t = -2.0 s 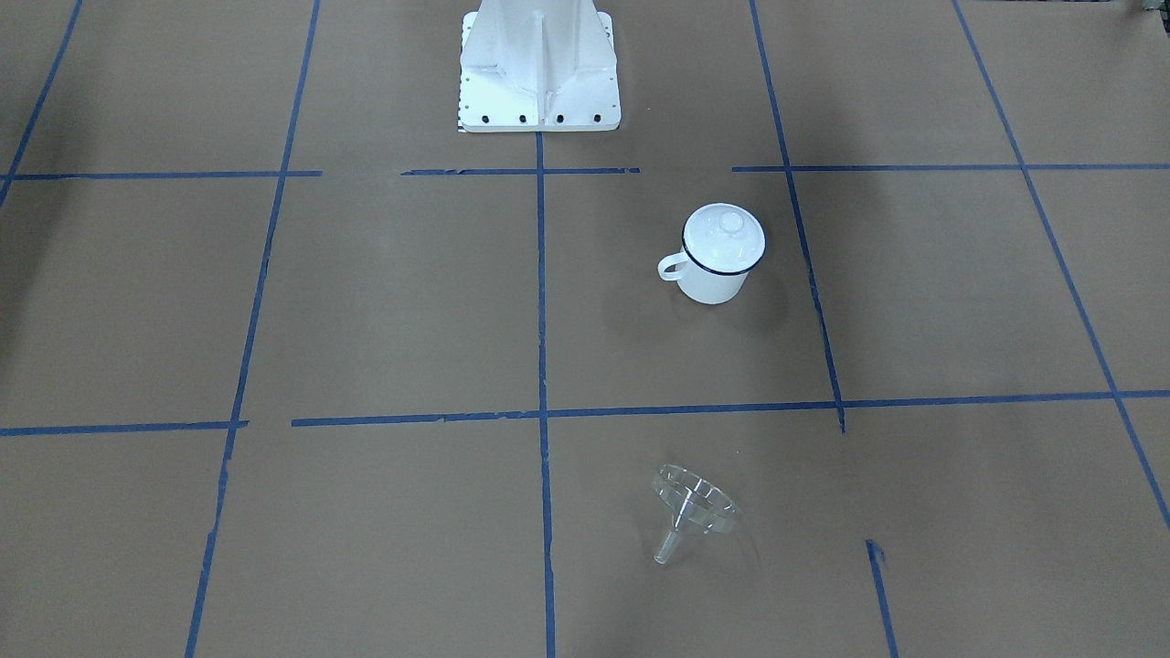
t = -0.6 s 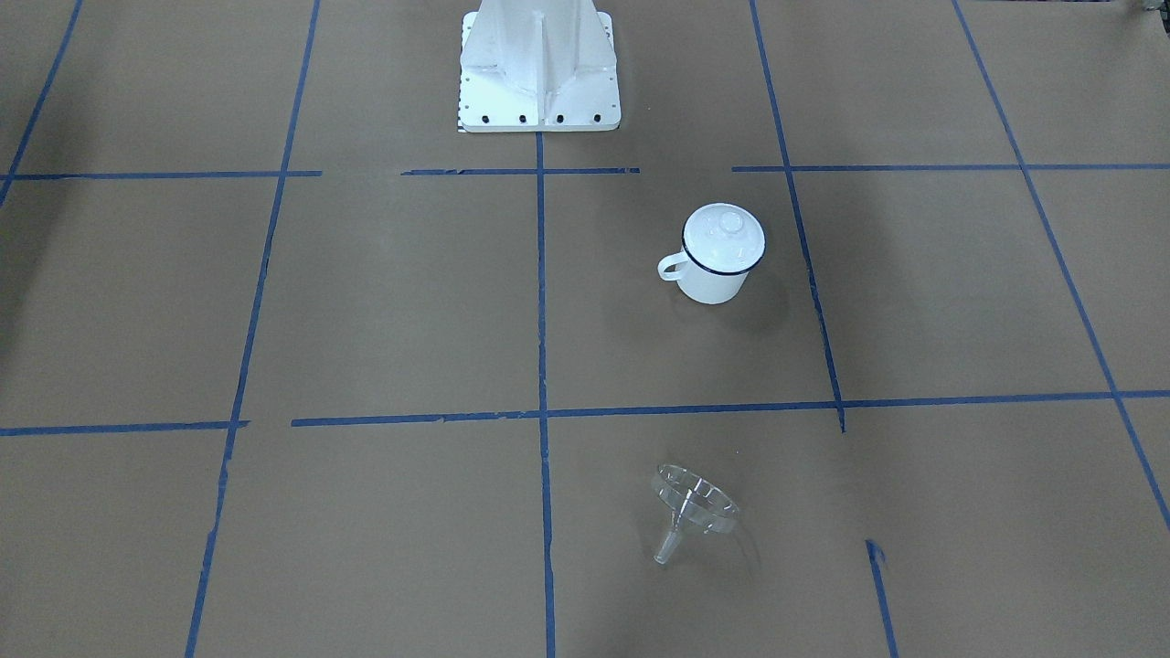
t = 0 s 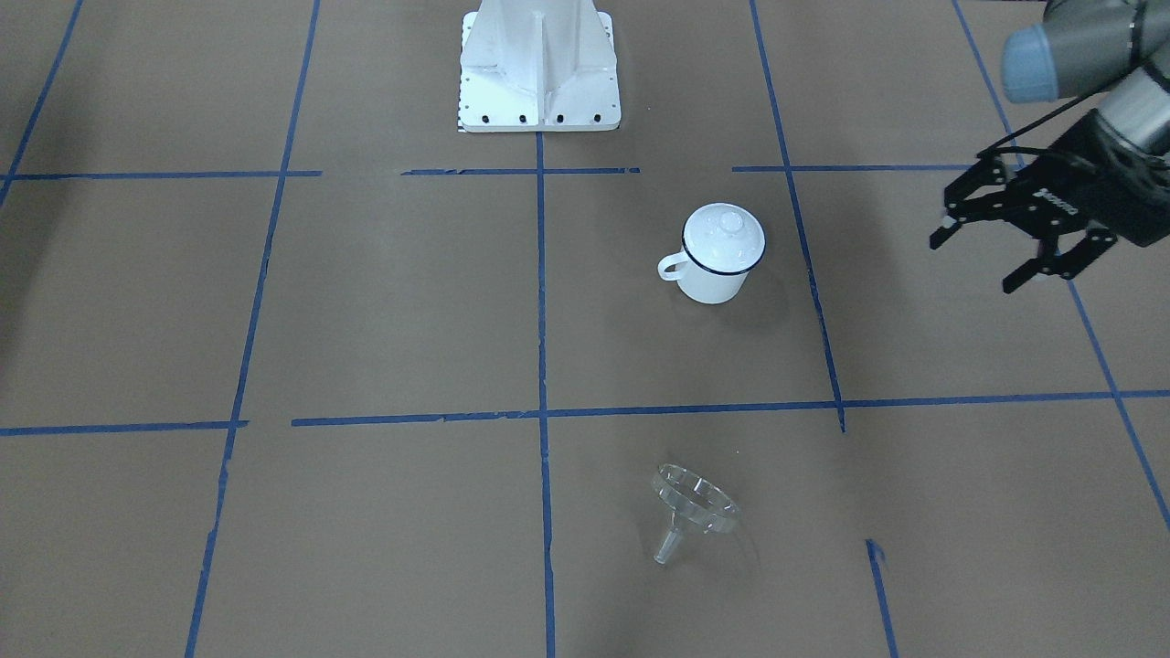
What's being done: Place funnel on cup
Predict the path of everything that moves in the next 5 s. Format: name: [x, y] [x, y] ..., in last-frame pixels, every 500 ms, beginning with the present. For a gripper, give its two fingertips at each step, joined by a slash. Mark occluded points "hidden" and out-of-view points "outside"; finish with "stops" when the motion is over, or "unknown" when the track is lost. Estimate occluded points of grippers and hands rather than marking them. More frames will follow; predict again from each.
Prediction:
white round lid: [724, 236] [724, 236] [724, 236] [723, 236] [723, 237] [739, 234] [777, 224] [807, 215] [784, 206] [764, 199] [764, 199]
robot's left gripper: [952, 287]/[886, 250] [813, 249]/[746, 231] [756, 231]/[691, 223] [745, 233]/[697, 228] [735, 235]/[710, 232] [755, 224]/[729, 221] [851, 202]/[824, 196] [822, 211]/[800, 205] [787, 194]/[767, 188] [794, 197]/[760, 187] [833, 203]/[772, 183]

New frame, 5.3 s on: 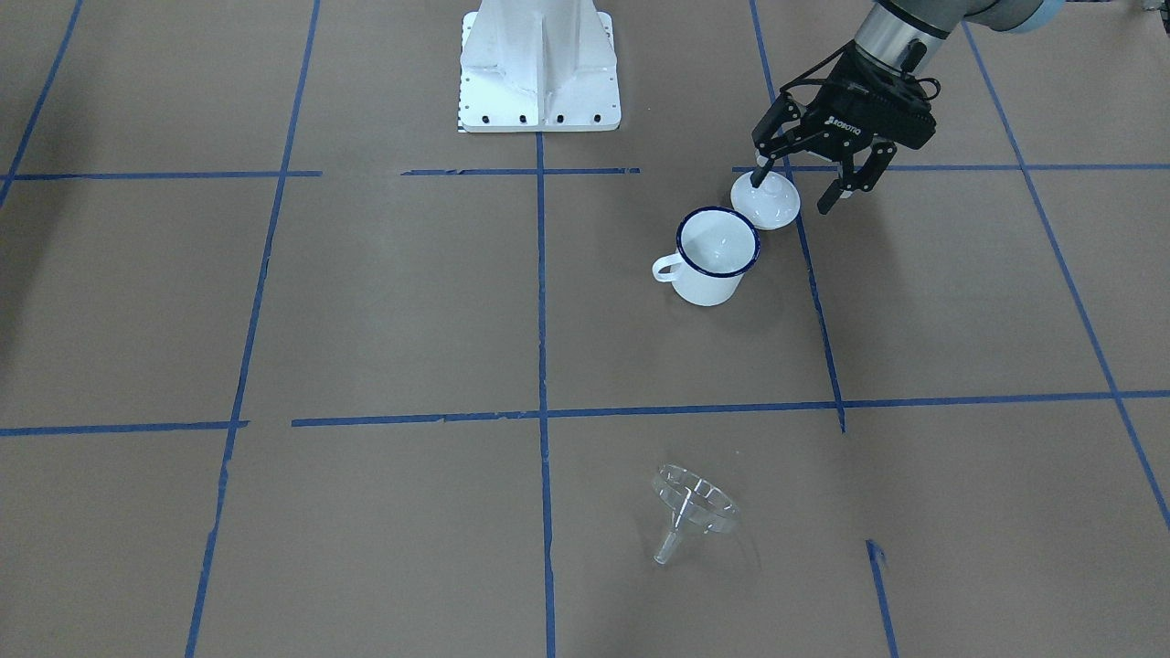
clear funnel: [691, 508] [691, 508] [691, 508] [689, 508] [687, 508] [670, 456] [652, 404] [684, 304] [735, 185] [731, 207] [728, 230]
robot's left gripper: [816, 213]/[754, 189] [749, 302]/[693, 294] [712, 420]/[680, 426] [686, 485]/[659, 502] [665, 511]/[656, 517] [657, 517]/[655, 518] [616, 437]/[614, 437] [646, 250]/[643, 251] [684, 193]/[680, 194] [689, 226]/[686, 226] [686, 229]/[683, 229]

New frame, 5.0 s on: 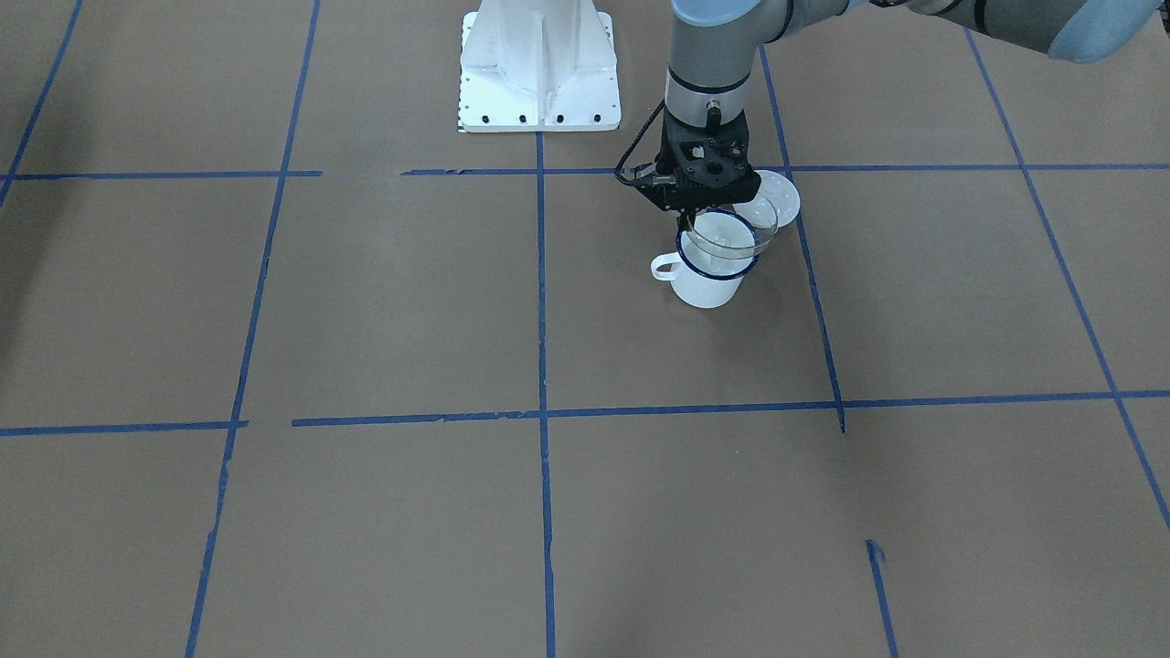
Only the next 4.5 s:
robot's left gripper: [686, 229]/[683, 229] [679, 222]/[676, 222] [676, 235]/[672, 235] [697, 234]/[662, 233] [764, 215]/[699, 200] [870, 225]/[808, 200] [1124, 274]/[1043, 248] outside outside outside

